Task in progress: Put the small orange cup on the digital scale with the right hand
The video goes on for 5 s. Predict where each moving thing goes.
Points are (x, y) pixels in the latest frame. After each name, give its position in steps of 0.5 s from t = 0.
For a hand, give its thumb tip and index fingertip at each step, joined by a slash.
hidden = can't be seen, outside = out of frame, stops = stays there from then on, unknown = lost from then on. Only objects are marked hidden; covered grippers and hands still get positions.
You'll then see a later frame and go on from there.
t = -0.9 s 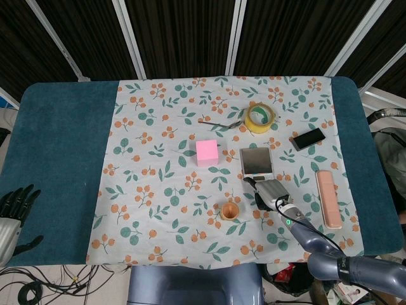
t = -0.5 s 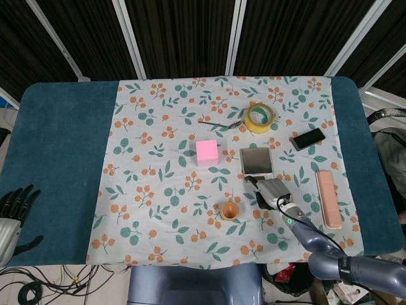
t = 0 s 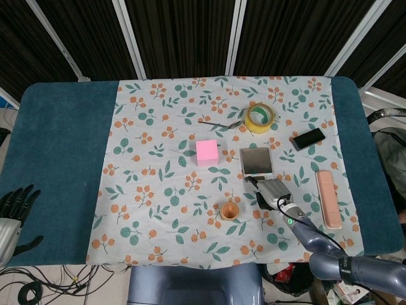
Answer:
small orange cup: (230, 212) (230, 212) (230, 212) (230, 212) (230, 212) (230, 212) (230, 212) (228, 210) (242, 180) (257, 162) (260, 159)
right robot hand: (258, 193)/(246, 179) (258, 194)/(246, 179) (258, 194)/(246, 179) (257, 190)/(250, 168) (255, 212)/(244, 175) (244, 229)/(228, 193) (234, 223)/(218, 192) (228, 220)/(217, 199) (241, 190)/(234, 171) (255, 172)/(249, 153) (259, 169)/(252, 148)

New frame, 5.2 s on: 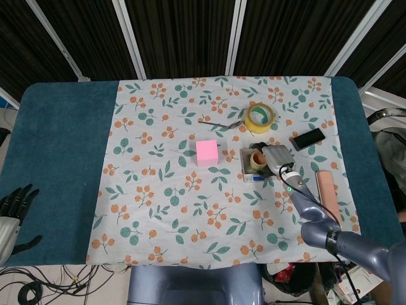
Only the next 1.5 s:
right robot hand: (259, 172)/(251, 147) (259, 171)/(253, 134) (301, 186)/(306, 146) (329, 232)/(335, 191)

